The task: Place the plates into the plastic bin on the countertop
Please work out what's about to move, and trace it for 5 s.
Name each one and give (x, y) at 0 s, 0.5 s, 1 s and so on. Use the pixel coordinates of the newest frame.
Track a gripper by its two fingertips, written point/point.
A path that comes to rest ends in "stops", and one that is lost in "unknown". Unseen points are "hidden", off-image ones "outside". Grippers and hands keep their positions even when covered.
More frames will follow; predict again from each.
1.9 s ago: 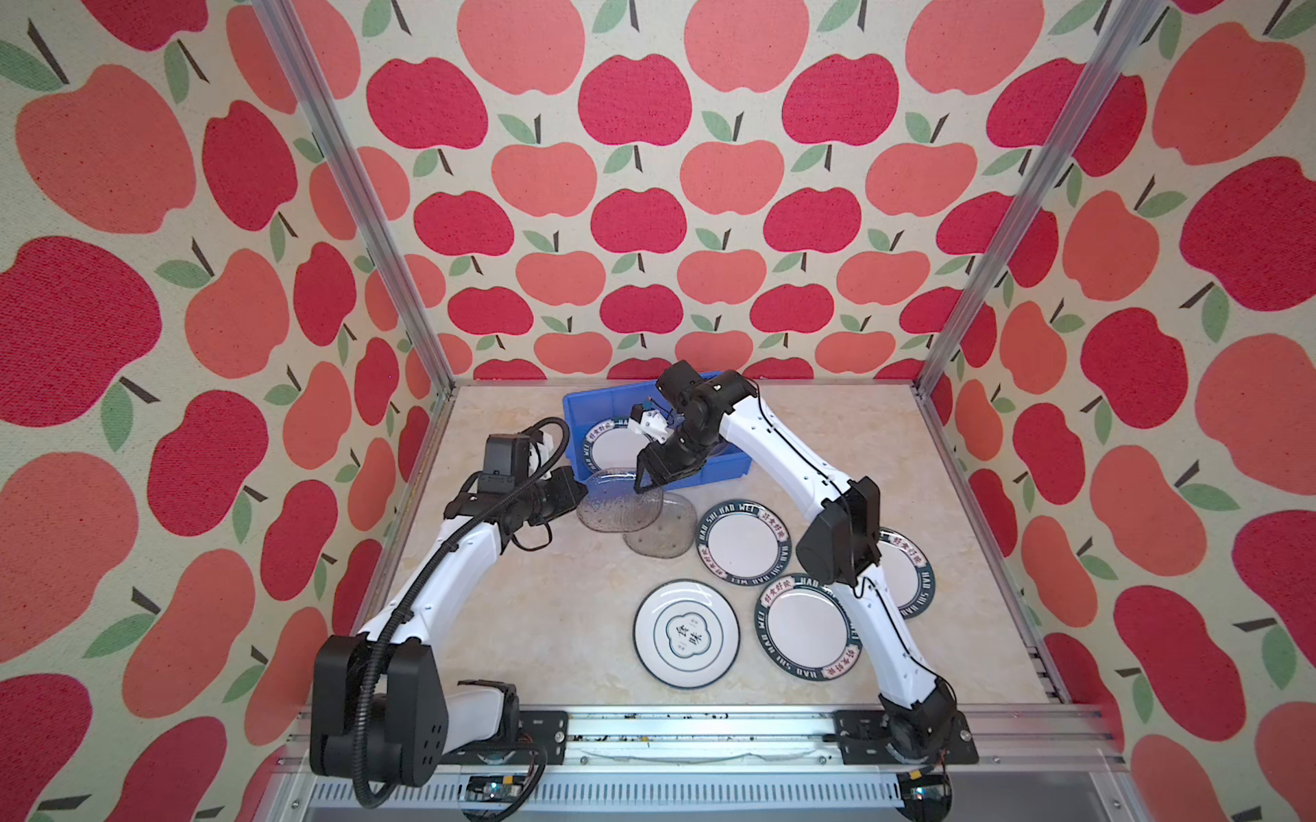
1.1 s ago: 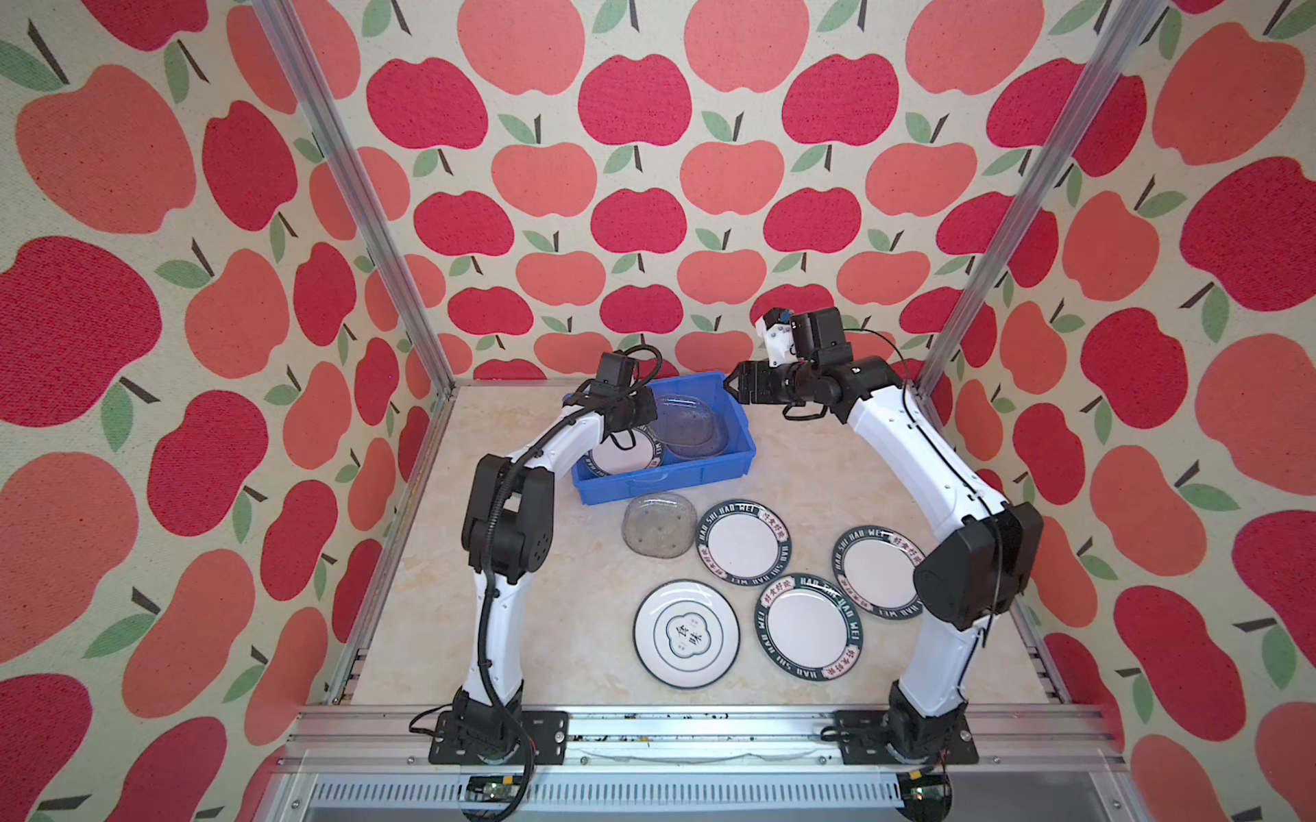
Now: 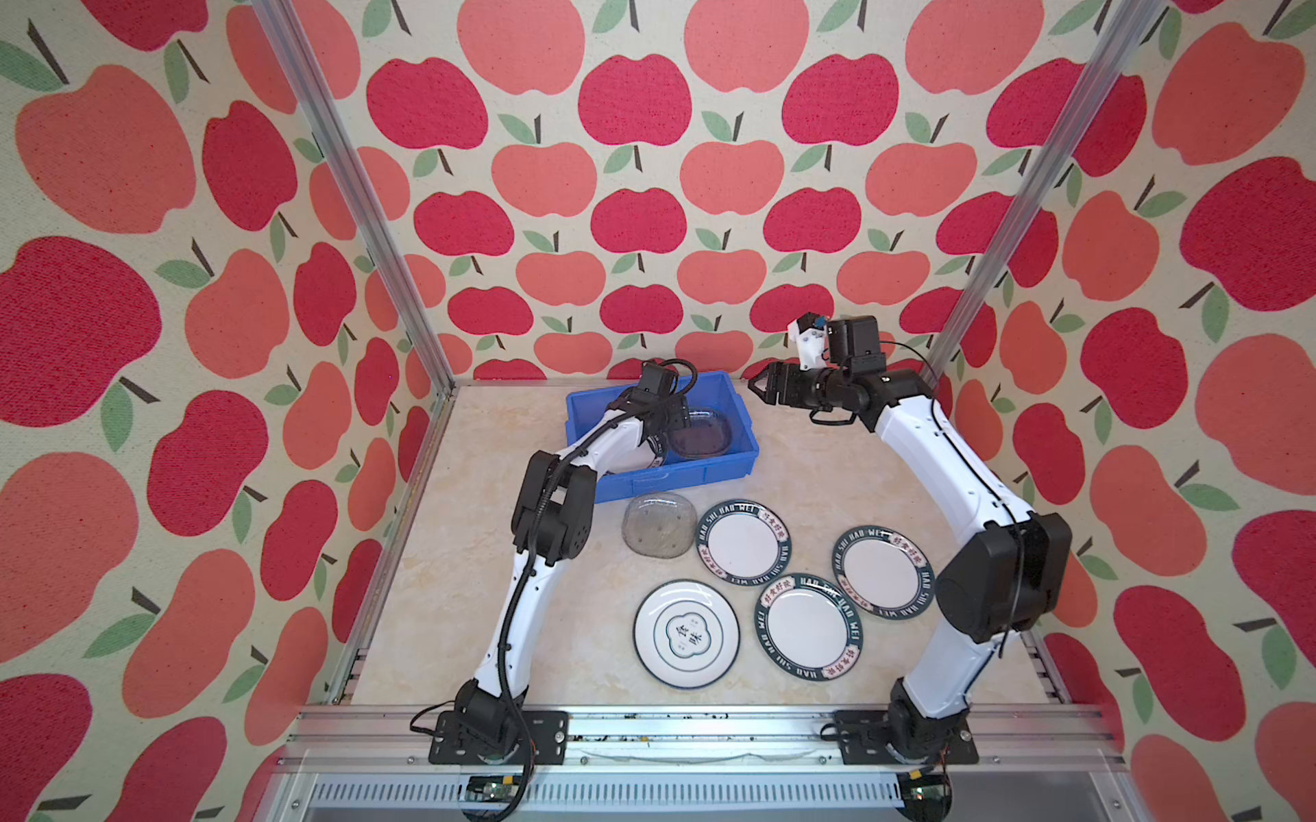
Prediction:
clear glass plate: (660, 524) (660, 524) (660, 524) (660, 524) (660, 524) (660, 524) (660, 522) (652, 516) (674, 457) (691, 419) (695, 427)
robot's left gripper: (654, 418)/(685, 411) (628, 365)/(675, 362) (598, 464)/(647, 458) (604, 537)/(631, 529) (614, 539)/(634, 534) (617, 540)/(627, 537) (627, 532)/(628, 532) (612, 520)/(613, 519) (639, 411)/(640, 410) (657, 420)/(658, 420) (665, 433)/(666, 433)
robot's right gripper: (749, 384)/(779, 388) (715, 394)/(745, 390) (683, 483)/(710, 475) (680, 481)/(706, 474) (679, 480)/(705, 474) (677, 482)/(703, 476) (678, 482)/(703, 477) (678, 460)/(703, 455) (717, 411)/(744, 411) (732, 414)/(758, 416) (732, 419)/(759, 421)

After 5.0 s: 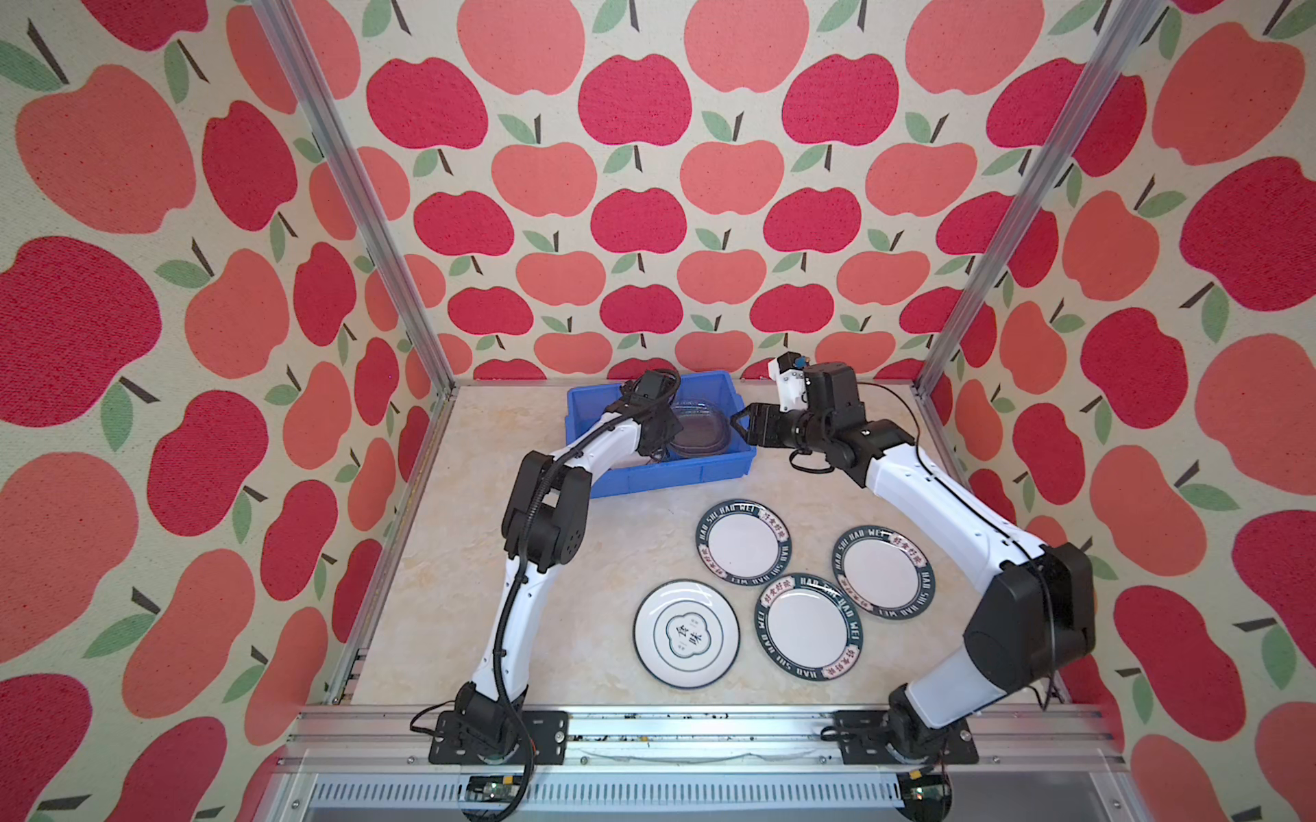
white plate with thin black rim: (685, 633) (685, 633) (685, 633) (685, 633) (685, 633) (686, 633) (692, 633) (688, 631) (667, 606) (659, 584) (660, 563)
robot's left gripper: (665, 433)/(666, 433) (665, 432)/(687, 420) (632, 417)/(673, 406) (621, 542)/(656, 540) (608, 616)/(636, 612) (626, 626)/(645, 622) (654, 622)/(658, 621) (642, 625)/(644, 624) (612, 598)/(614, 597) (615, 585)/(617, 584) (614, 566)/(616, 565)
robot's right gripper: (732, 419)/(759, 421) (730, 419)/(757, 421) (709, 450)/(736, 447) (688, 533)/(711, 524) (715, 588)/(737, 580) (717, 603)/(738, 596) (715, 599)/(736, 593) (714, 595)/(736, 590) (702, 574)/(720, 571) (692, 560)/(708, 559) (689, 550)/(698, 550)

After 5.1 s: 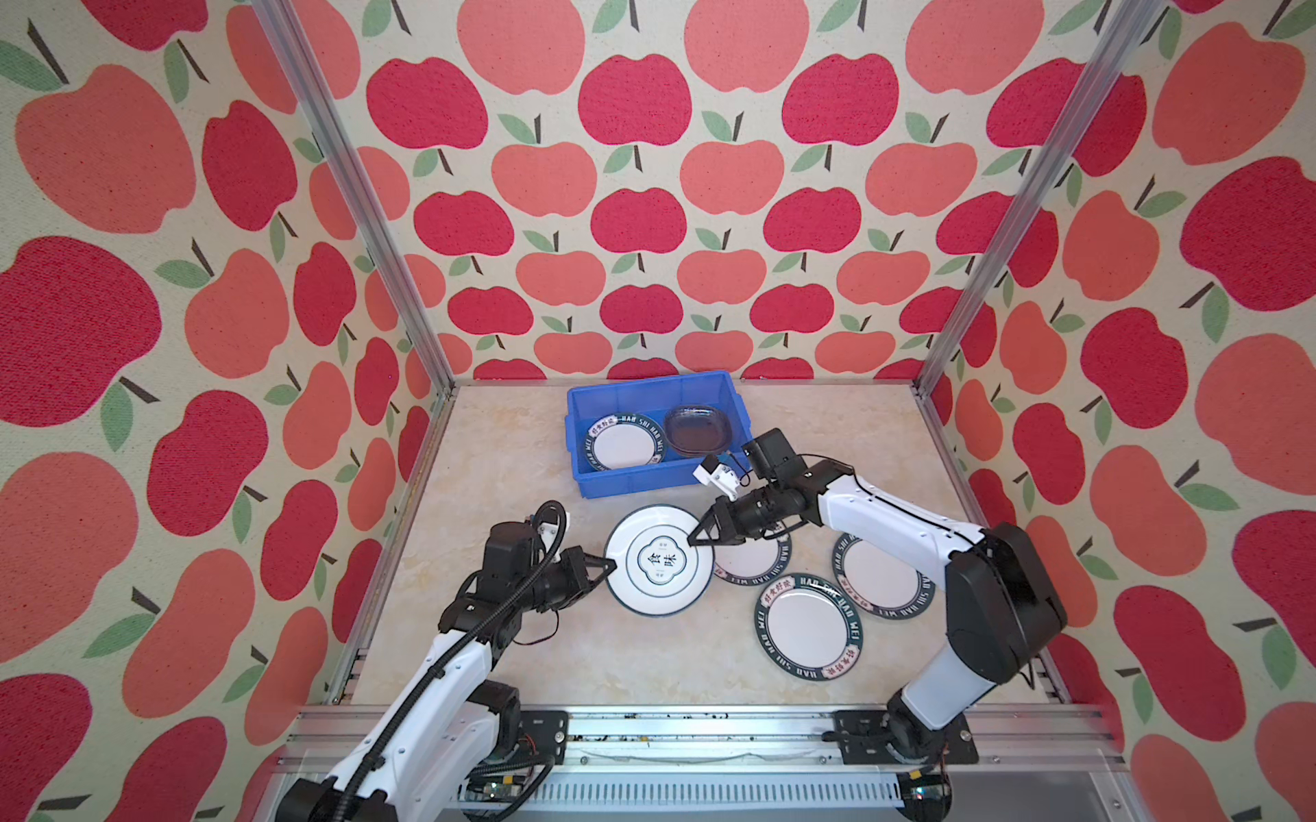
white plate with thin black rim: (660, 559) (639, 466) (629, 396) (629, 416) (629, 429) (629, 435) stops
robot's left gripper: (612, 566)/(614, 565) (568, 494)/(600, 470) (537, 474)/(571, 455) (559, 468)/(586, 453) (577, 480)/(602, 467) (578, 496)/(603, 484) stops
robot's right gripper: (690, 543)/(690, 543) (673, 456)/(675, 456) (660, 384)/(662, 385) (658, 409)/(659, 410) (656, 426)/(657, 427) (647, 427)/(655, 432) (646, 432)/(665, 439) (647, 435)/(668, 439) (645, 418)/(669, 418) (654, 424)/(676, 424) (667, 434)/(688, 435)

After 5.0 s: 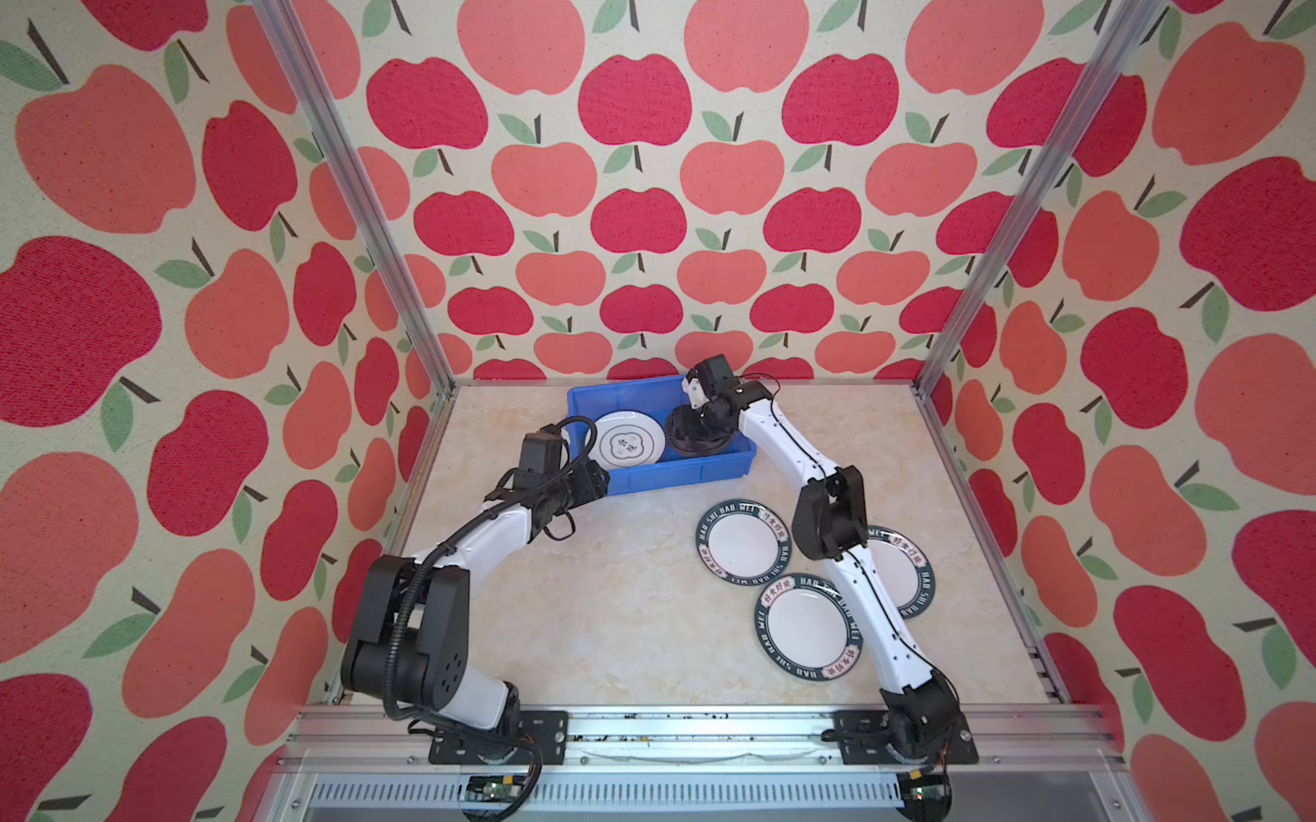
plate with green lettered rim: (742, 543) (742, 543) (742, 543) (742, 543) (742, 543) (741, 543) (739, 540) (733, 530) (727, 502) (696, 458) (654, 402)
robot's left gripper: (580, 487)/(608, 476) (566, 470)/(610, 457) (618, 468)/(668, 469) (671, 512)/(704, 518) (678, 532)/(704, 533) (692, 538)/(709, 537) (700, 540)/(710, 539) (705, 535)/(708, 534) (700, 509)/(702, 508) (623, 461)/(651, 452) (541, 483)/(578, 463)
robot's right gripper: (667, 433)/(688, 434) (664, 420)/(682, 424) (696, 376)/(712, 379) (734, 456)/(751, 459) (774, 499)/(793, 504) (774, 528)/(790, 536) (770, 531)/(779, 537) (765, 520)/(770, 525) (751, 502)/(753, 506) (723, 443)/(724, 444) (673, 394)/(675, 395)

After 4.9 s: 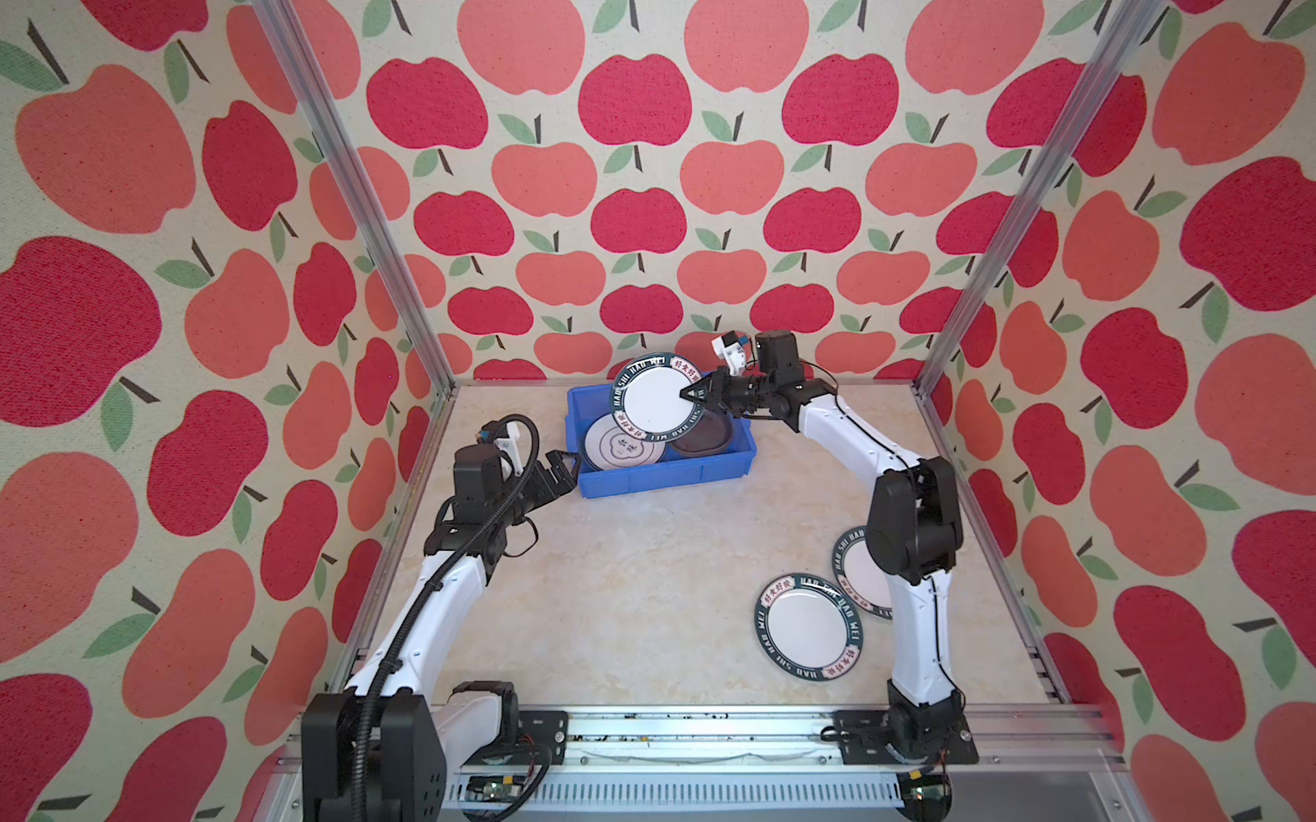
plate with green lettered rim: (658, 399) (640, 415) (626, 430) (621, 438) stops
robot's left gripper: (541, 477)/(579, 458) (548, 491)/(582, 470) (549, 492)/(583, 472) (550, 495)/(584, 474) (555, 495)/(590, 477) (555, 493)/(591, 476) (556, 493)/(592, 476) (564, 497)/(600, 480) (614, 508)/(654, 504) (649, 528)/(692, 533) (701, 527)/(739, 536)
robot's right gripper: (682, 393)/(683, 395) (656, 400)/(657, 401) (638, 427)/(641, 429) (632, 431)/(649, 439) (631, 431)/(656, 436) (631, 439)/(664, 440) (630, 448)/(668, 443) (640, 435)/(680, 424) (673, 422)/(712, 415) (712, 463)/(749, 459) (748, 468)/(785, 471)

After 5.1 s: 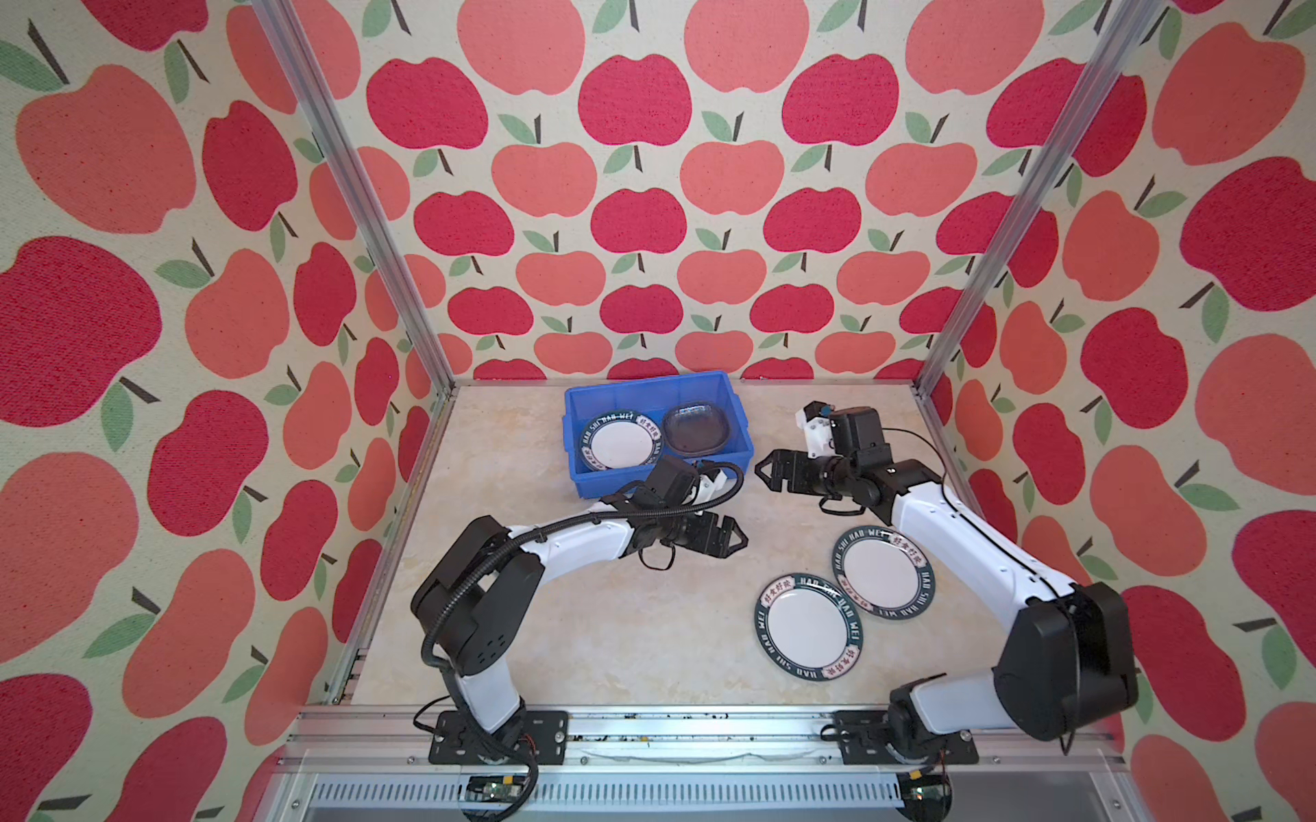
plate with green lettered rim: (808, 627) (808, 627) (808, 627) (808, 627) (808, 627) (802, 617) (788, 593) (731, 533) (681, 480) (664, 459) (643, 405)
robot's left gripper: (712, 534)/(747, 543) (749, 569)/(768, 574) (755, 595)/(769, 597) (767, 598)/(776, 598) (768, 602)/(775, 602) (770, 602)/(772, 602) (749, 574)/(751, 574) (688, 523)/(689, 523) (634, 487)/(635, 486) (626, 470)/(628, 469) (568, 476)/(598, 454)
robot's right gripper: (757, 469)/(795, 473) (777, 473)/(814, 481) (777, 473)/(813, 482) (799, 469)/(836, 479) (812, 468)/(849, 480) (809, 469)/(845, 482) (783, 453)/(815, 461) (771, 446)/(794, 451) (742, 466)/(758, 470) (708, 457)/(710, 457) (681, 409)/(682, 410)

